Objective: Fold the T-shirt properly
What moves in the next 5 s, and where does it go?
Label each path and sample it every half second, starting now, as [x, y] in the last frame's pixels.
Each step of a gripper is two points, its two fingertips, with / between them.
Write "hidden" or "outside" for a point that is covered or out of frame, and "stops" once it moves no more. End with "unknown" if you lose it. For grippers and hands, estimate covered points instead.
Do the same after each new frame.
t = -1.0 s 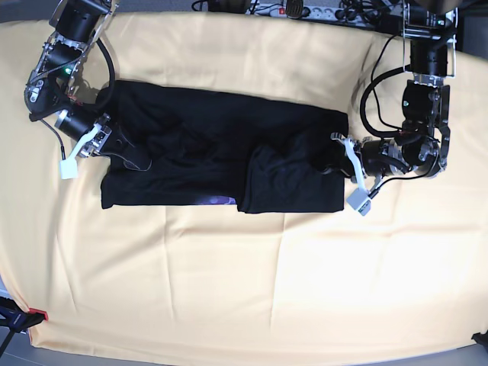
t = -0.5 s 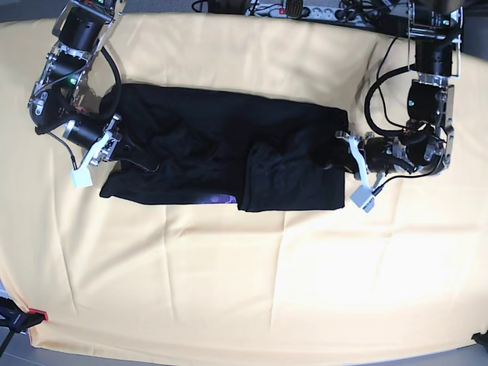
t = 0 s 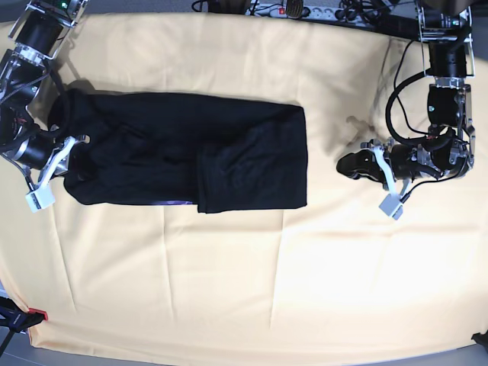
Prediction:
black T-shirt with colorful print: [187, 151] [169, 157] [212, 158] [240, 156] [248, 155] [248, 155] [248, 157] [246, 164] [243, 171] [241, 175] [239, 175]
robot's left gripper: [337, 175]/[333, 173] [333, 162]/[329, 160] [319, 157]/[315, 155] [321, 154]/[317, 152] [316, 154]/[316, 154] [241, 72]/[241, 72] [248, 96]/[248, 96] [260, 127]/[260, 127] [274, 184]/[274, 183] [287, 211]/[287, 211] [298, 141]/[298, 141]
robot's right gripper: [97, 178]/[94, 179] [111, 194]/[109, 196] [221, 185]/[218, 188] [318, 171]/[294, 211] [234, 219]/[207, 250] [197, 246]/[196, 246] [202, 216]/[201, 217] [192, 189]/[191, 189] [200, 151]/[199, 152] [202, 113]/[202, 114] [133, 153]/[132, 154]

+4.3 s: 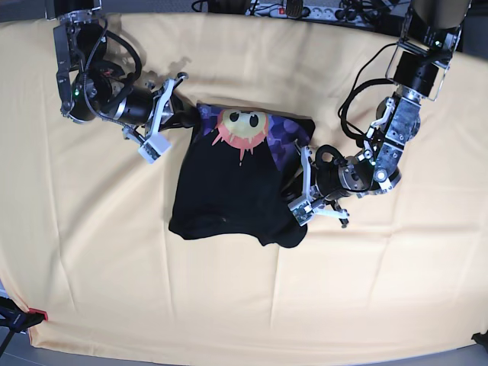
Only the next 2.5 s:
robot's left gripper: [280, 204]/[280, 204] [296, 163]/[296, 163] [326, 99]/[326, 99] outside outside outside
robot's right gripper: [205, 114]/[204, 115] [155, 159]/[154, 160] [82, 104]/[81, 104] [67, 15]/[66, 15] outside outside

